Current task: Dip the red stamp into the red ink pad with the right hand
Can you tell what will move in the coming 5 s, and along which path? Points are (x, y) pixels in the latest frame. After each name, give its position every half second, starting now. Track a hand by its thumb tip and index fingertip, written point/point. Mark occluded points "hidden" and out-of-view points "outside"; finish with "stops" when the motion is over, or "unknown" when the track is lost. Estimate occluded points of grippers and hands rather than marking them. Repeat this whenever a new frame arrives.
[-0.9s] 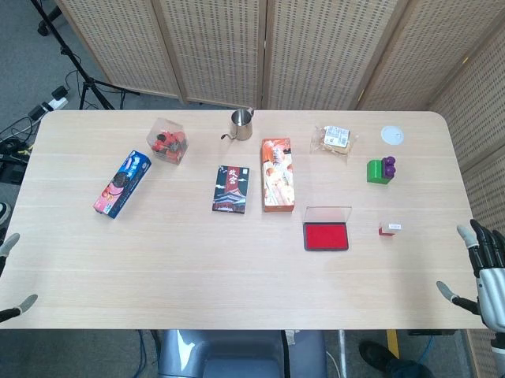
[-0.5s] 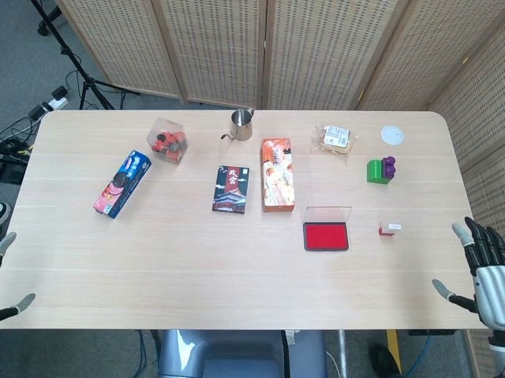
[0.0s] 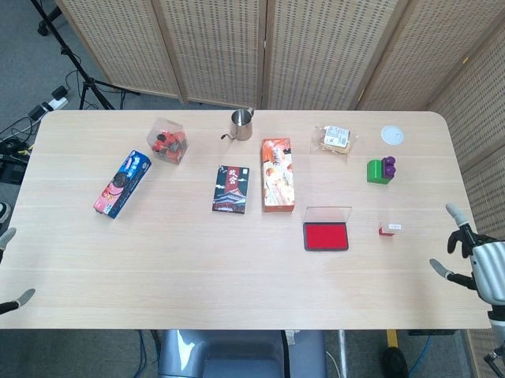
red and white stamp: (390, 229) (390, 229) (390, 229) (390, 229) (390, 229) (390, 229) (390, 229) (387, 228) (359, 227) (333, 228) (319, 229)
left robot hand: (34, 290)/(15, 228) (36, 287)/(19, 226) (38, 284)/(21, 224) (40, 285)/(25, 225) (40, 285)/(25, 225) (41, 285)/(26, 225) (39, 285)/(24, 225) (38, 285)/(22, 225) (39, 286)/(24, 226) stops
right robot hand: (431, 261)/(447, 205) (403, 251)/(397, 200) (386, 244)/(379, 212) (391, 237)/(387, 214) (393, 232)/(391, 217) (393, 232)/(392, 219) (393, 230)/(393, 224) (392, 228)/(391, 224) (364, 228)/(362, 223) (336, 230)/(333, 223) (320, 232)/(317, 224)

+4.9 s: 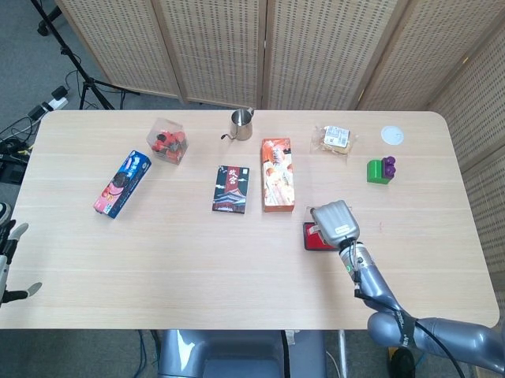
red and white stamp: (318, 228) (322, 233) (325, 236) (326, 237) (327, 239) (327, 232) (365, 222) (373, 228) stops
right robot hand: (319, 231)/(316, 223) (323, 235)/(321, 227) (327, 238)/(325, 231) (327, 238)/(326, 231) (329, 240)/(327, 233) (331, 233)/(329, 226) (368, 224)/(368, 219) (377, 229)/(376, 223) stops

